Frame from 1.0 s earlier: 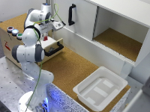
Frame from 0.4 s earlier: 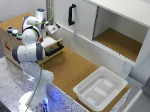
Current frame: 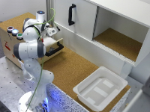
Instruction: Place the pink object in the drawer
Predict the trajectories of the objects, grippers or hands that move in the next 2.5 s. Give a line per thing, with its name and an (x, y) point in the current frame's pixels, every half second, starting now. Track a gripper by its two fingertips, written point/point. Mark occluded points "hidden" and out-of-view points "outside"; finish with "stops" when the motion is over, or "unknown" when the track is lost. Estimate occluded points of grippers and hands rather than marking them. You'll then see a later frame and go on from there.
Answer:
pinkish-red cube: (41, 40) hidden (42, 43) stops
gripper: (43, 37)/(40, 39) (44, 39)/(41, 40) (48, 34)/(41, 37) (48, 29)/(41, 33) stops

